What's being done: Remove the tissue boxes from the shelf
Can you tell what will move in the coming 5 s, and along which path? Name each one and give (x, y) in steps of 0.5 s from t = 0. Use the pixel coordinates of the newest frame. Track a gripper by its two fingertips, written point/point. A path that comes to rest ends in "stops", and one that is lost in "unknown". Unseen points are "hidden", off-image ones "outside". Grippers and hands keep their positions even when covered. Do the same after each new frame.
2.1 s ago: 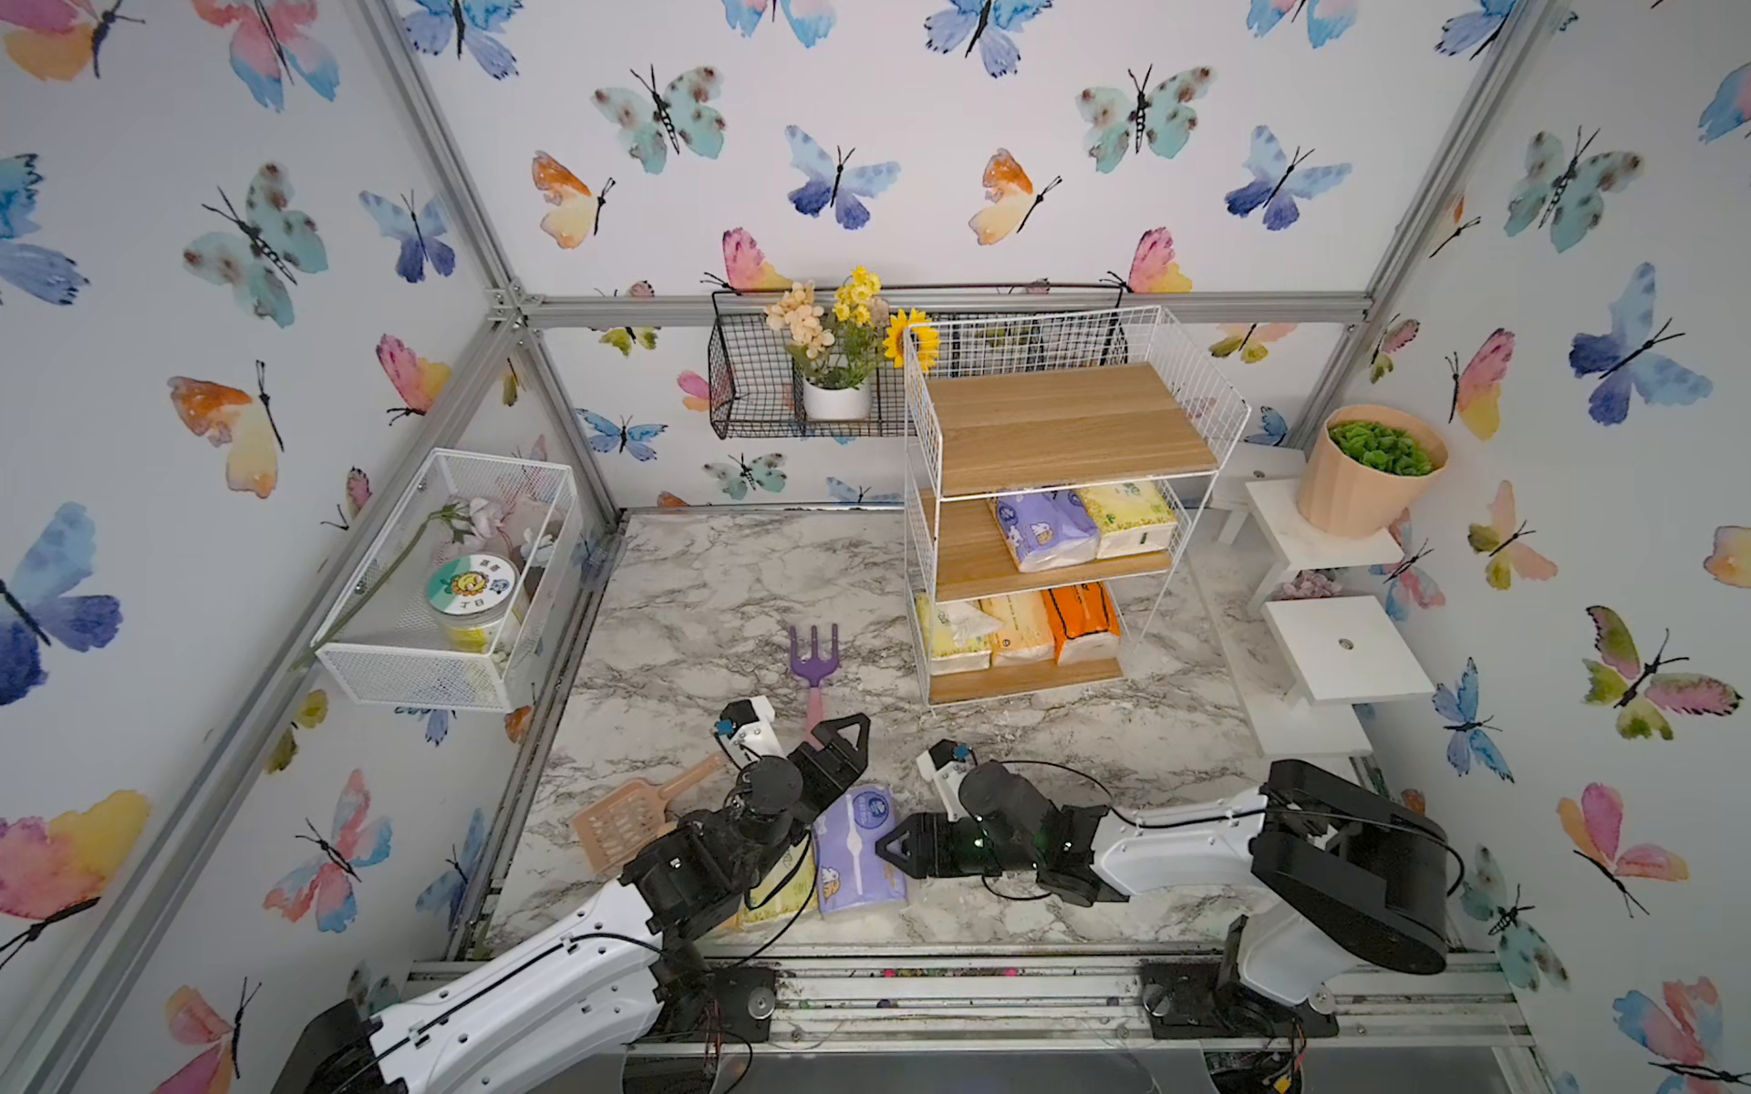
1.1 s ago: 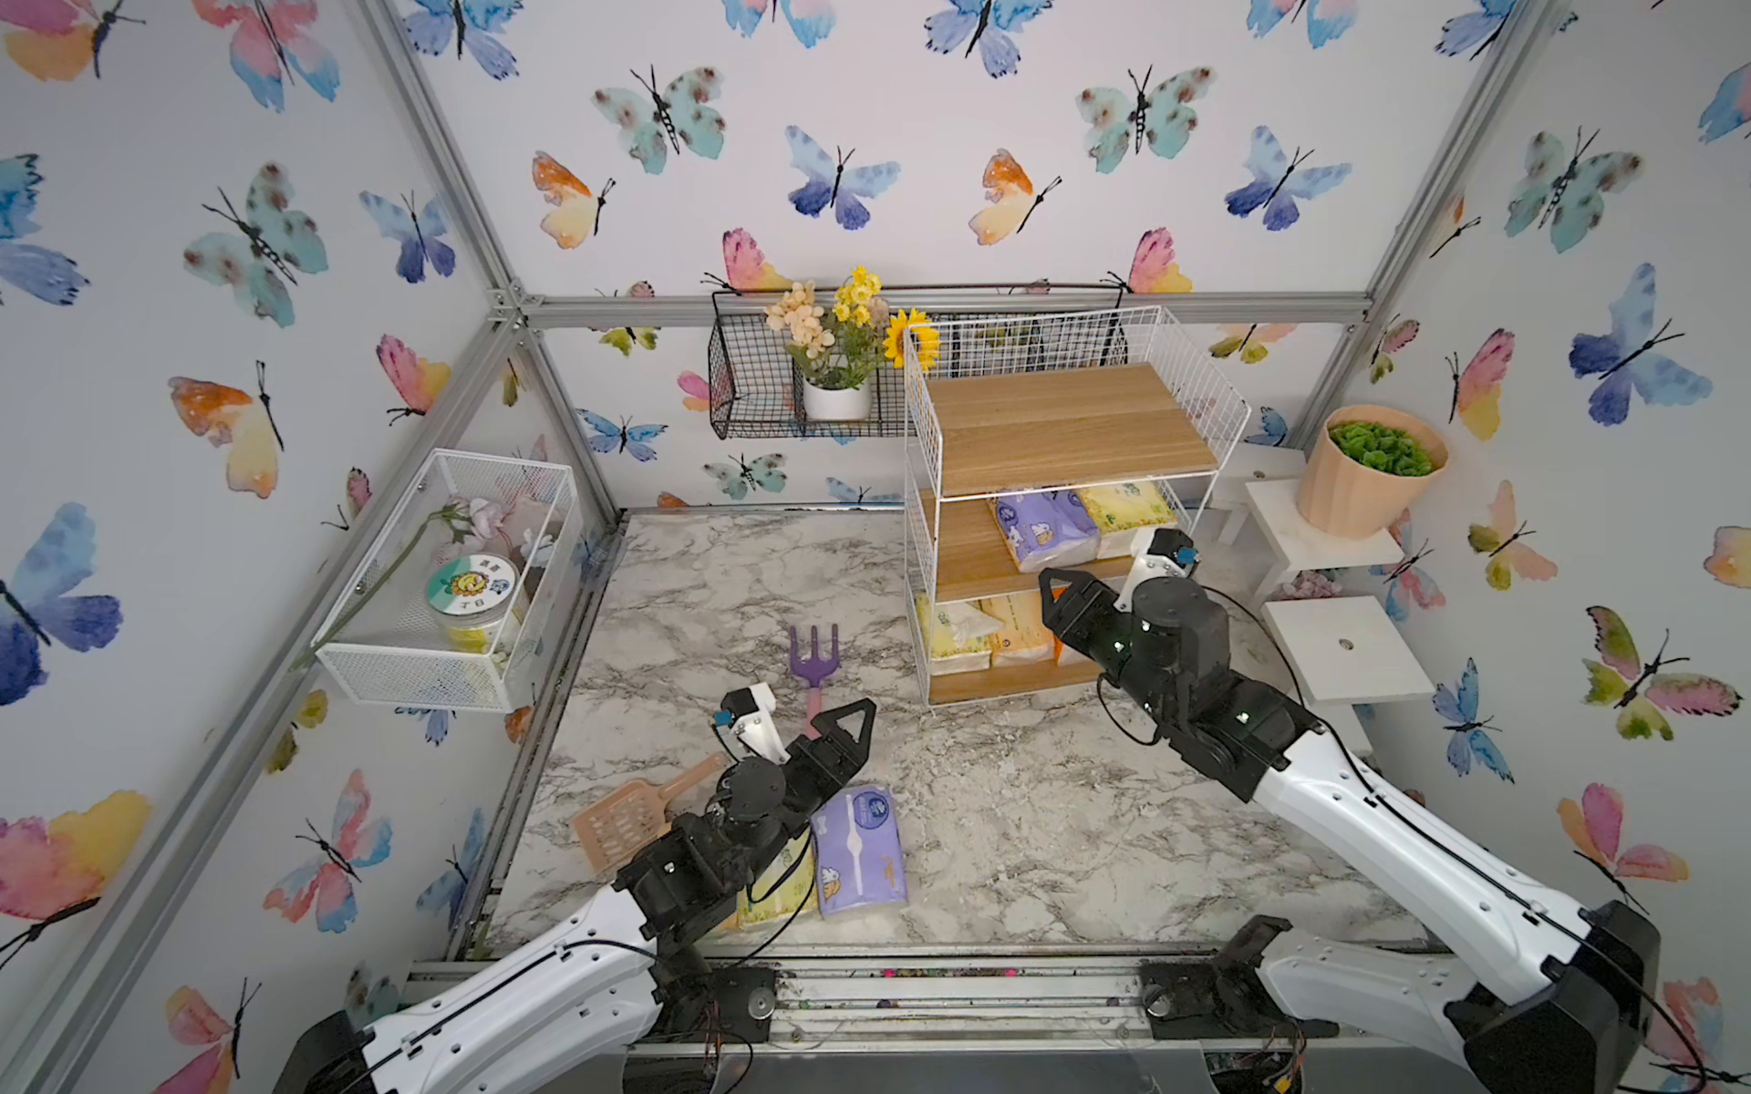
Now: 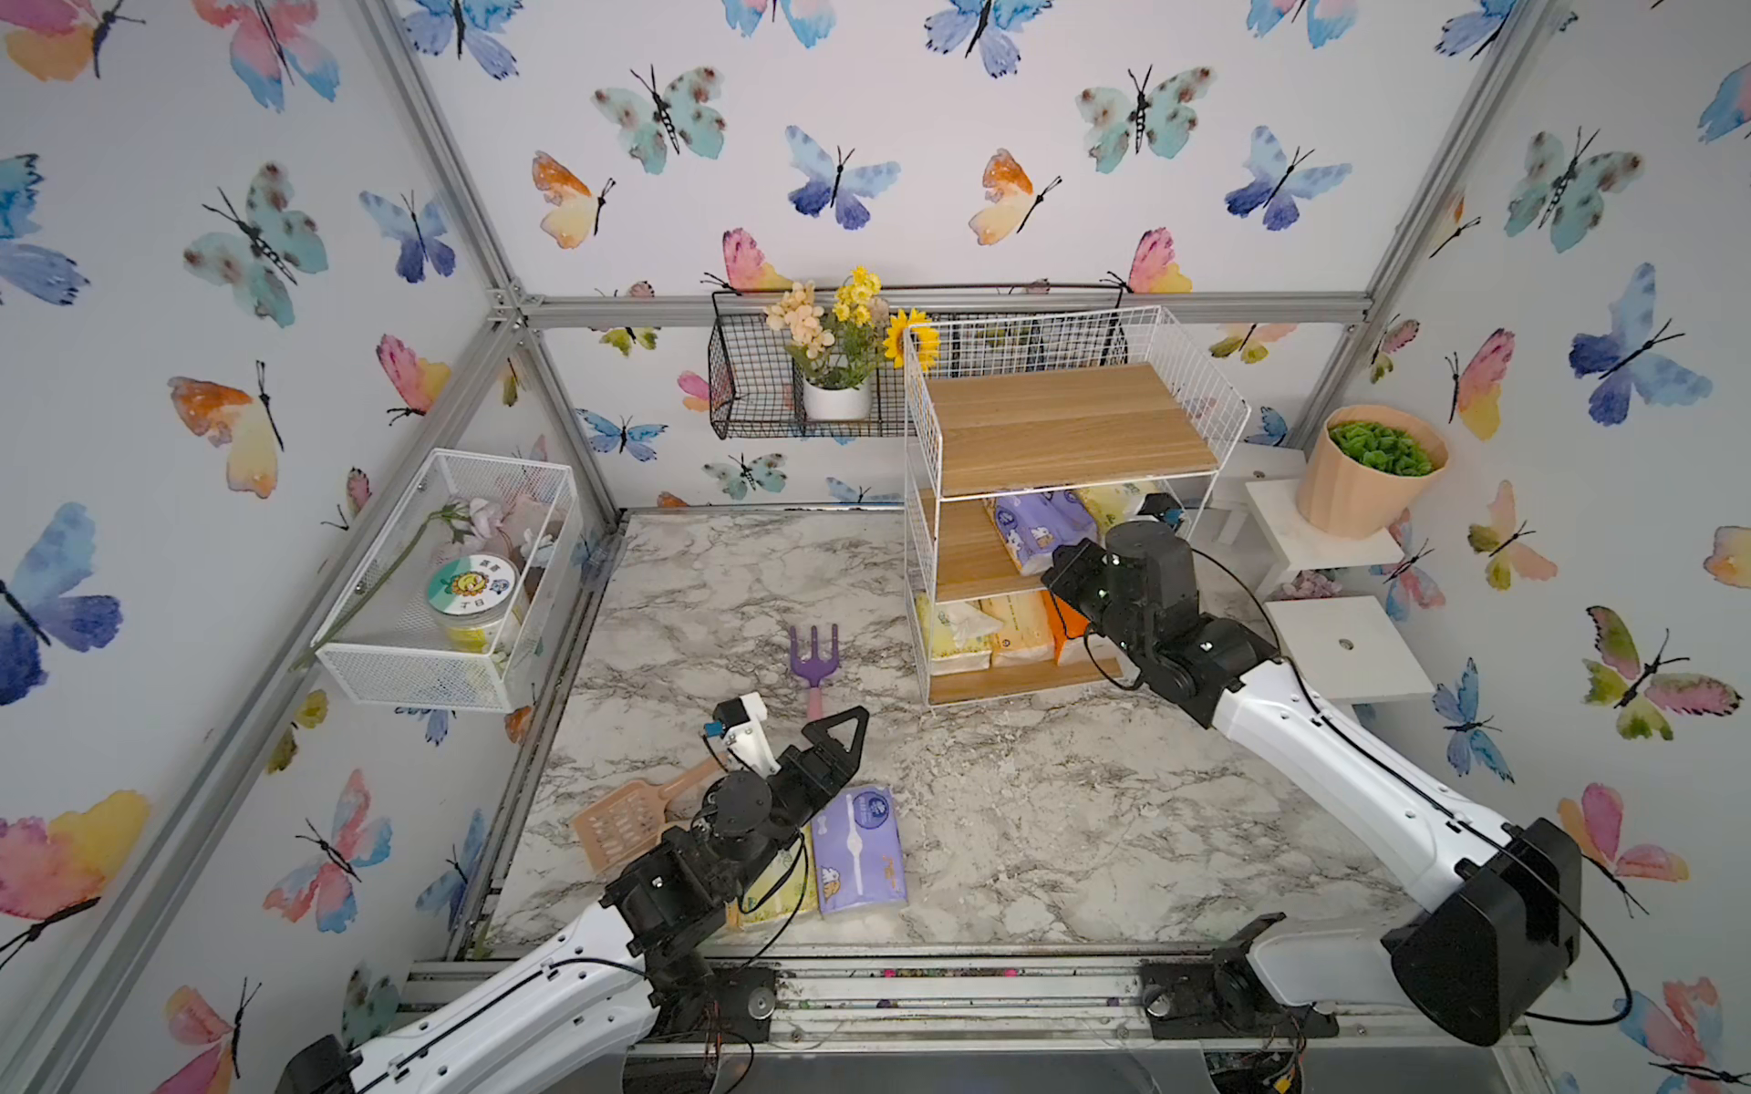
purple tissue pack: (1045, 525) (1045, 547) (1051, 574) (1067, 602) (1075, 607) (1053, 686) (1010, 796) (988, 831) (963, 834) (963, 834) (947, 845)
robot's left gripper: (837, 743)/(866, 712) (923, 717)/(945, 682) (1025, 667)/(1045, 621) (1062, 637)/(1069, 604) (1067, 629)/(1070, 620) (1039, 707)/(1045, 701) (993, 816)/(1003, 812) (972, 849)/(990, 845) (910, 817)/(959, 800) (868, 753)/(909, 733) (863, 742)/(903, 721)
robot's right gripper: (1059, 544)/(1059, 544) (1070, 570)/(1071, 570) (1083, 603)/(1083, 603) (1104, 633)/(1104, 633) (1100, 643)/(1119, 651) (1153, 655)/(1184, 665) (1084, 715)/(1113, 728) (1062, 729)/(1089, 741) (1037, 766)/(1062, 777) (998, 798)/(1021, 806) (955, 809)/(972, 811)

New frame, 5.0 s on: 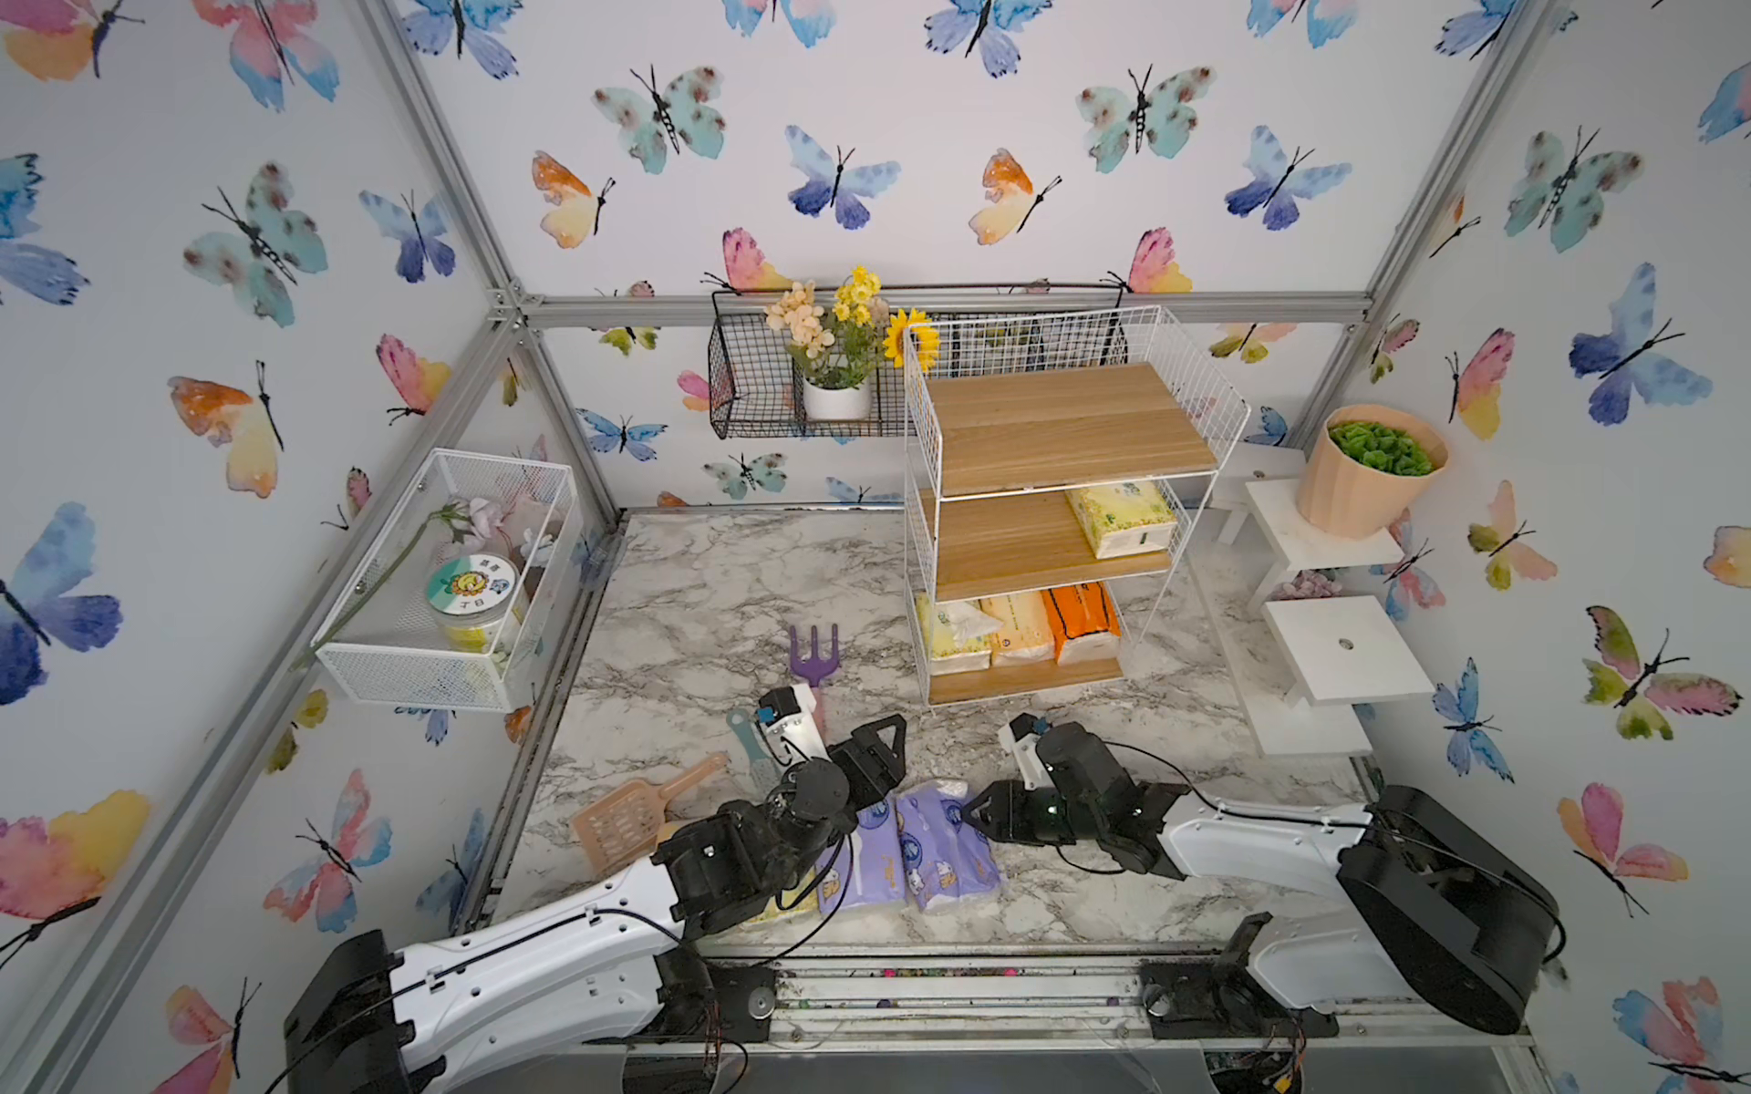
yellow tissue pack: (1122, 511) (1122, 511) (1122, 511) (1122, 511) (1122, 511) (1122, 511) (1116, 510) (1110, 507) (1106, 517) (1107, 543) (1102, 551)
robot's left gripper: (863, 742)/(903, 721) (865, 741)/(903, 720) (861, 744)/(895, 721) (857, 741)/(886, 717) (848, 744)/(873, 721) (846, 744)/(870, 720) (845, 743)/(869, 720) (845, 744)/(869, 721) (862, 734)/(886, 710) (981, 684)/(1005, 654) (1046, 649)/(1068, 609)
robot's right gripper: (955, 809)/(972, 811) (938, 822)/(957, 825) (1021, 668)/(1046, 678) (1109, 542)/(1134, 565) (1140, 511)/(1157, 540) (1141, 502)/(1153, 529) (1137, 498)/(1146, 520) (1139, 510)/(1140, 513) (1150, 526)/(1150, 526) (1152, 557)/(1152, 557) (1146, 566)/(1146, 566)

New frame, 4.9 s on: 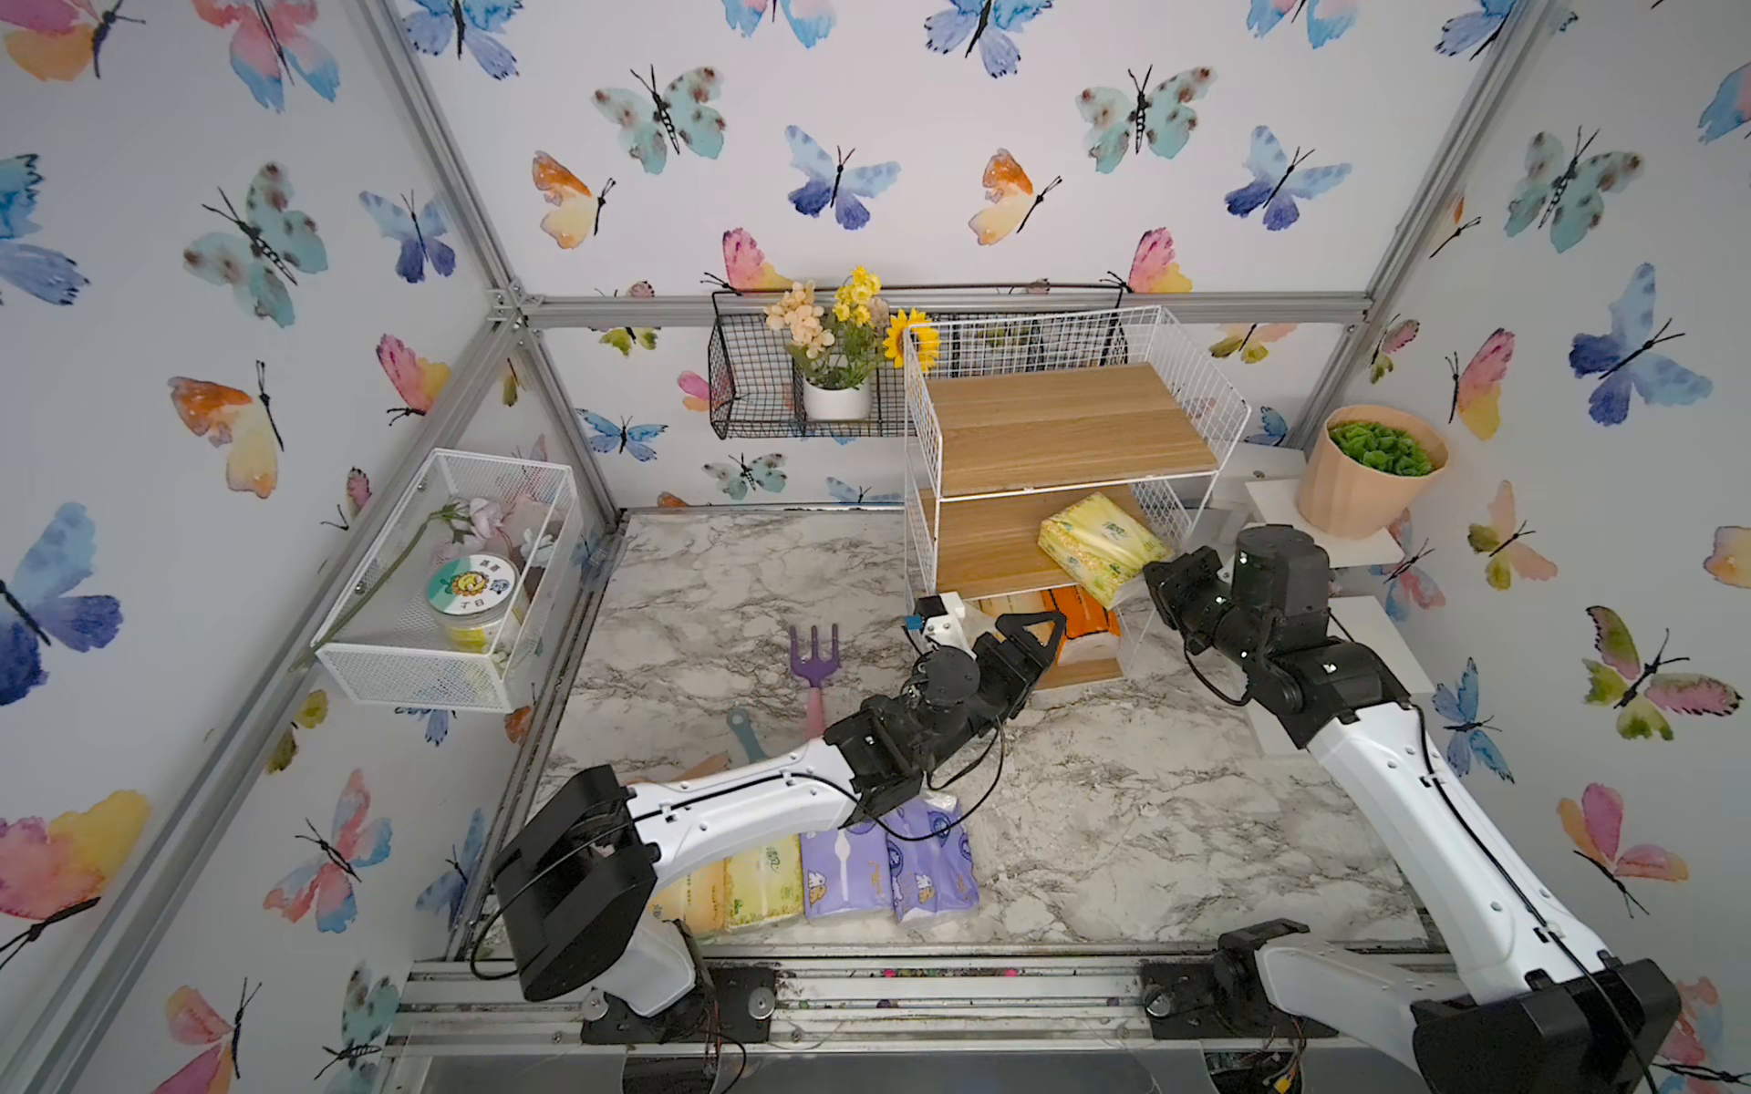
yellow tissue pack: (1103, 550) (1097, 558) (1092, 566) (1091, 624) (1090, 681) (1088, 730) (1082, 740) (1077, 750) (1071, 764) (1066, 795) (1061, 826)
robot's left gripper: (1037, 651)/(1059, 613) (1078, 612)/(1099, 570) (1094, 603)/(1110, 564) (1106, 596)/(1115, 576) (1119, 687)/(1136, 674) (1072, 759)/(1090, 759) (1059, 769)/(1072, 772) (1066, 772)/(1079, 774) (1016, 759)/(1044, 756) (910, 746)/(949, 722) (888, 750)/(926, 722)
robot's right gripper: (1147, 563)/(1147, 563) (1142, 575)/(1142, 575) (1138, 581)/(1138, 581) (1144, 582)/(1155, 598) (1196, 591)/(1238, 612) (1126, 683)/(1169, 695) (1081, 728)/(1102, 727) (1078, 735)/(1083, 732) (1078, 745)/(1084, 745) (1077, 793)/(1088, 798) (1063, 806)/(1075, 812)

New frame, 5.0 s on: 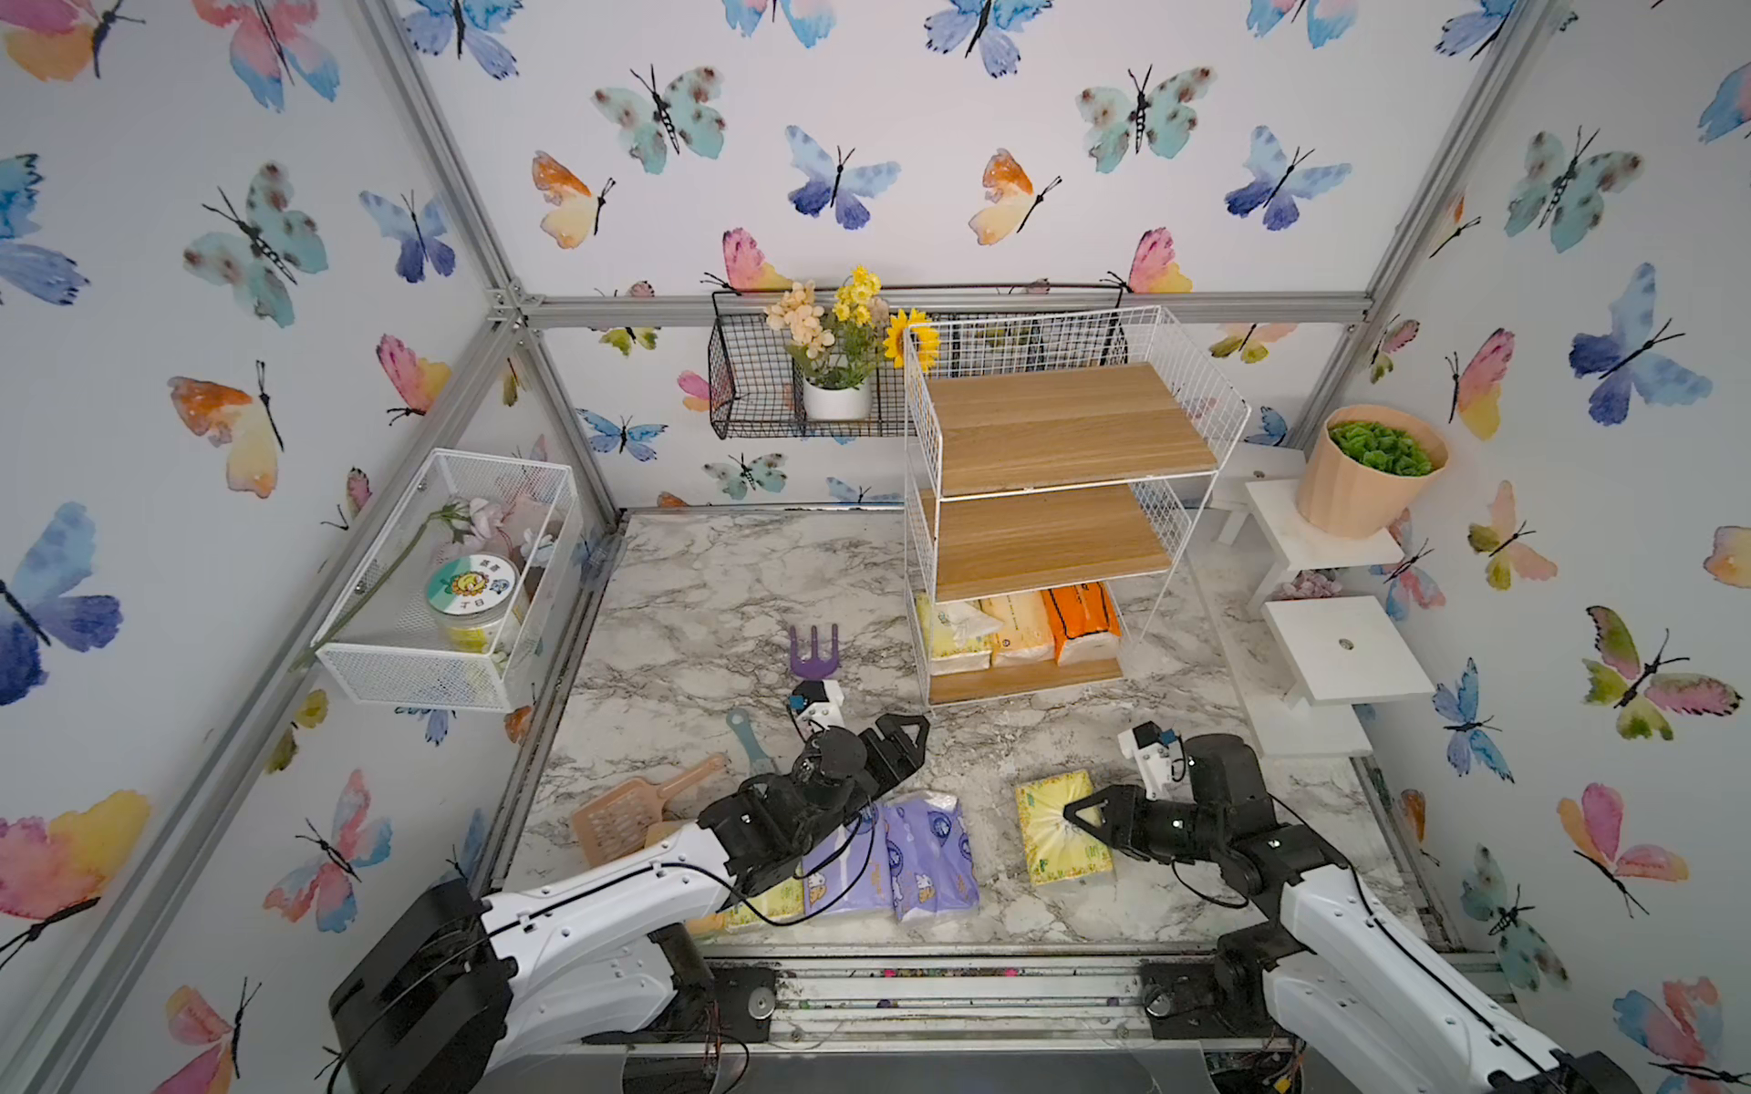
yellow tissue pack: (1061, 826) (1054, 835) (1047, 843) (1021, 856) (1006, 865) (990, 865) stops
robot's left gripper: (888, 750)/(926, 722) (888, 753)/(926, 725) (891, 748)/(929, 720) (890, 743)/(927, 715) (884, 736)/(920, 708) (875, 739)/(910, 709) (859, 751)/(889, 718) (848, 757)/(875, 724) stops
robot's right gripper: (1063, 806)/(1075, 812) (1032, 819)/(1051, 826) (1054, 810)/(1075, 816) (1020, 824)/(1035, 828) (1024, 853)/(1040, 857) (996, 842)/(1022, 847) (987, 715)/(1011, 727) (989, 654)/(1005, 669) (980, 640)/(992, 653) (971, 635)/(982, 645) (972, 629)/(984, 640)

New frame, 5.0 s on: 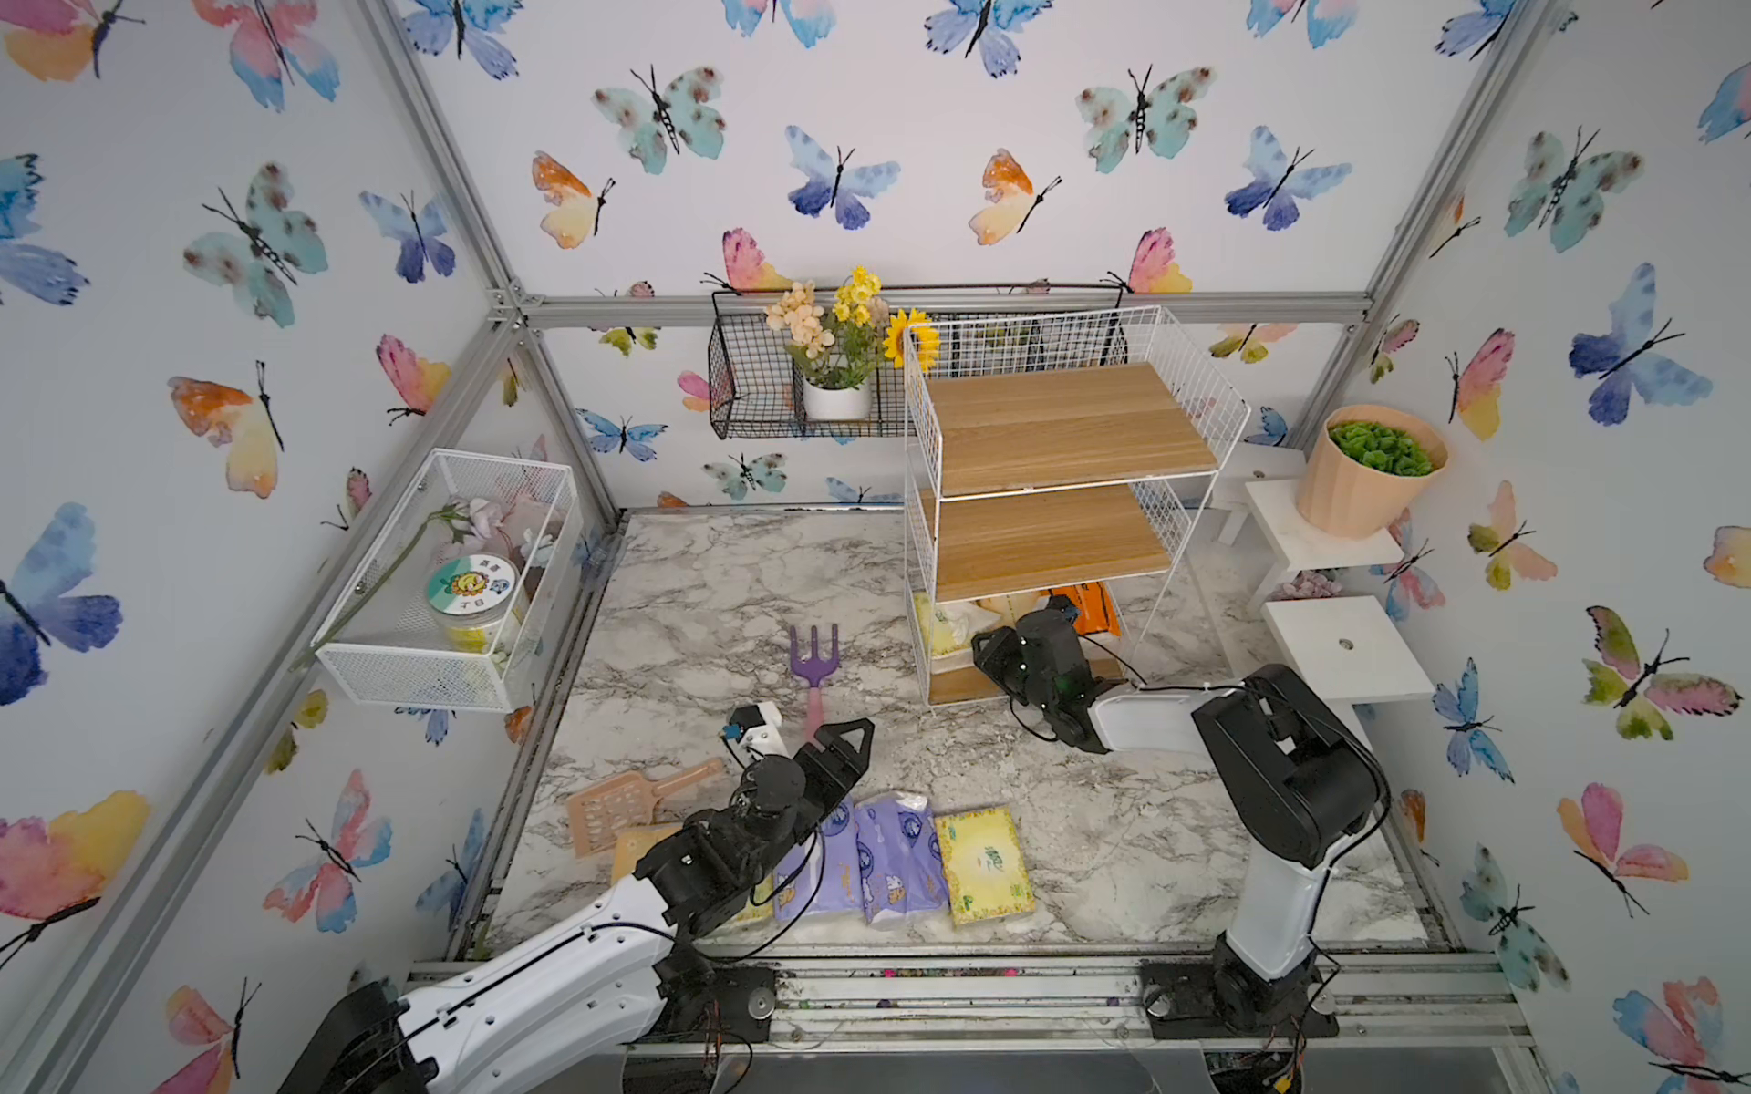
yellow pack with protruding tissue: (958, 626) (955, 624) (968, 662) (982, 690) (989, 704) (996, 708) (1016, 721) (1079, 816) (1094, 859) (1085, 864) (1080, 862)
robot's left gripper: (843, 757)/(870, 724) (842, 757)/(869, 723) (868, 762)/(893, 723) (933, 749)/(955, 715) (962, 748)/(982, 707) (977, 729)/(986, 706) (993, 737)/(1003, 718) (1058, 834)/(1075, 817) (1049, 868)/(1091, 835) (1002, 822)/(1050, 792) (878, 769)/(919, 737)
robot's right gripper: (972, 629)/(984, 640) (977, 636)/(977, 636) (999, 670)/(999, 670) (1020, 705)/(1020, 705) (1022, 720)/(1022, 720) (1026, 719)/(1026, 720) (1064, 689)/(1092, 714) (1154, 684)/(1191, 712) (1151, 705)/(1189, 733) (1107, 767)/(1150, 799) (1057, 785)/(1093, 813)

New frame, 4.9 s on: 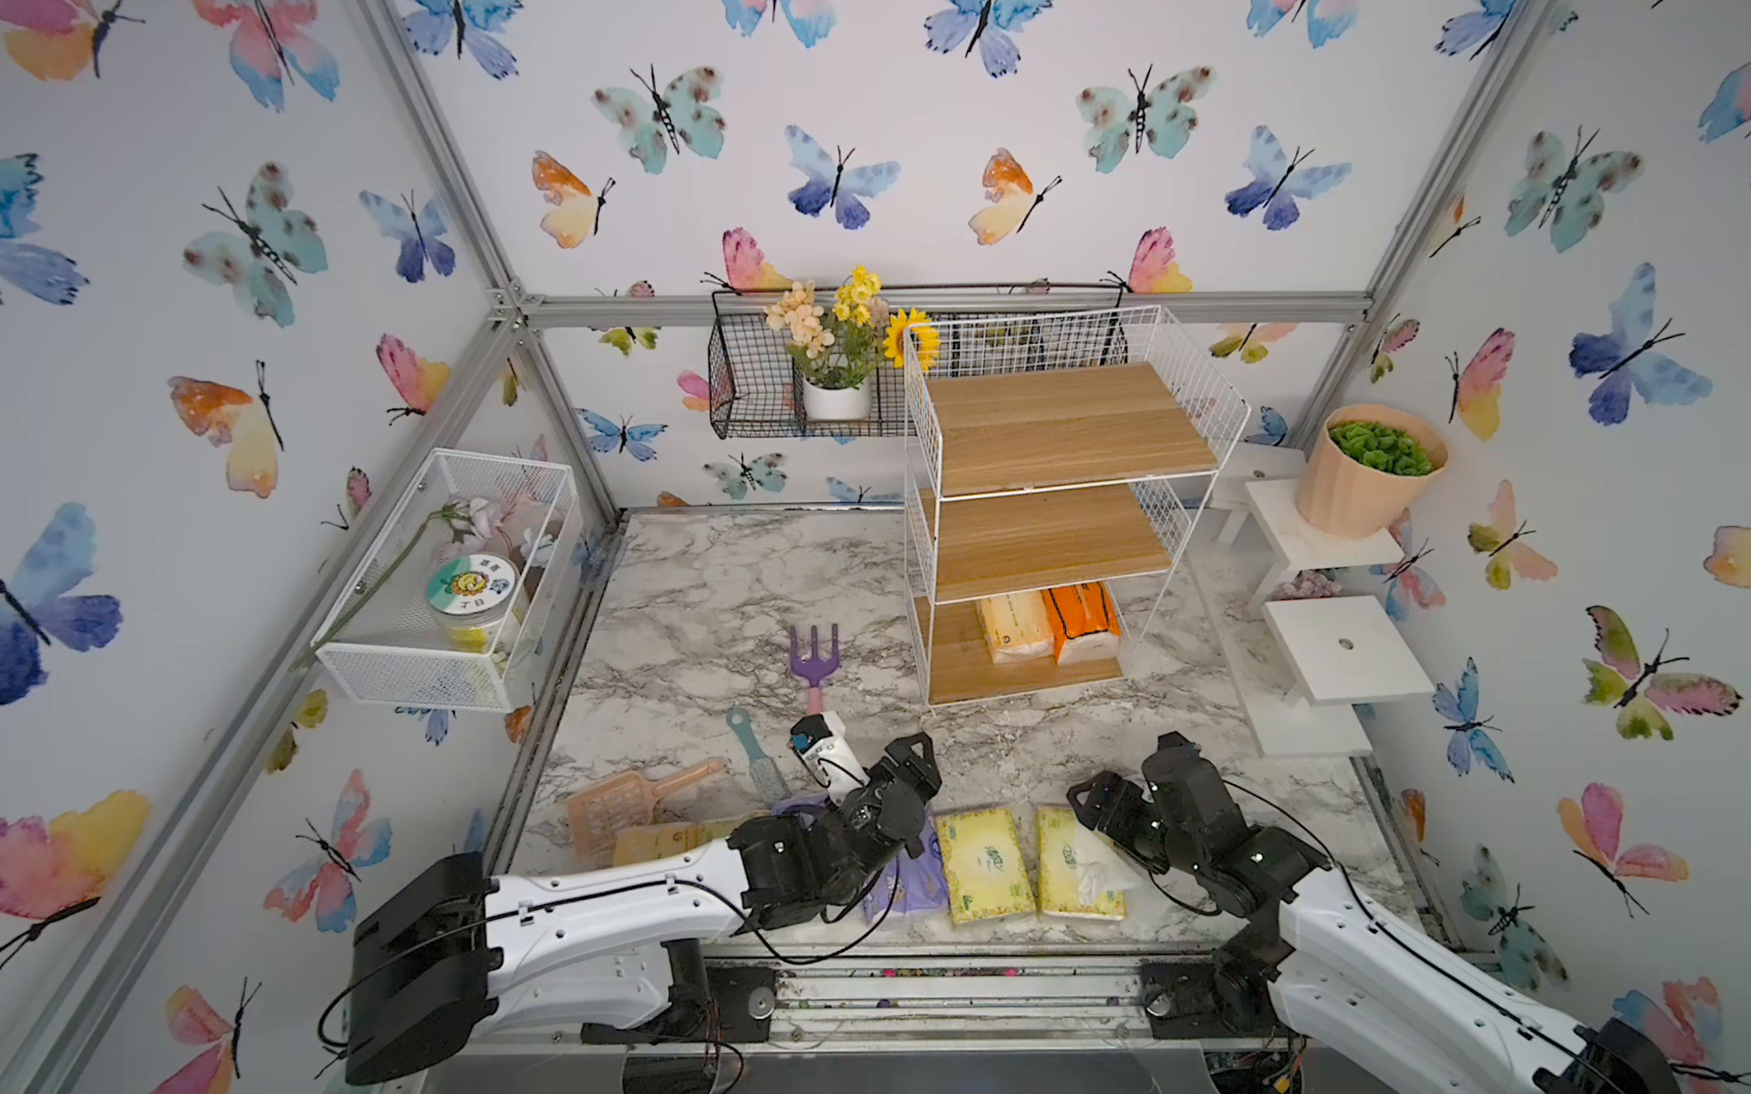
pale orange tissue pack: (1015, 621) (1015, 621) (1015, 621) (1015, 621) (1015, 621) (1015, 621) (1015, 621) (1015, 640) (1027, 660) (1051, 674) (1069, 684)
robot's left gripper: (887, 772)/(929, 740) (858, 762)/(897, 730) (834, 761)/(867, 727) (825, 763)/(855, 729) (819, 768)/(846, 732) (819, 770)/(846, 735) (821, 773)/(849, 737) (864, 764)/(890, 728) (936, 750)/(956, 703) (989, 740)/(1000, 680) (1049, 718)/(1053, 672)
robot's right gripper: (1063, 787)/(1100, 815) (1063, 748)/(1100, 776) (1028, 676)/(1048, 708) (1008, 643)/(1020, 672) (1003, 640)/(1013, 662) (1004, 628)/(1015, 653) (1010, 632)/(1012, 639) (1016, 641)/(1016, 641) (1036, 673)/(1036, 673) (1062, 687)/(1063, 687) (1084, 703)/(1084, 703)

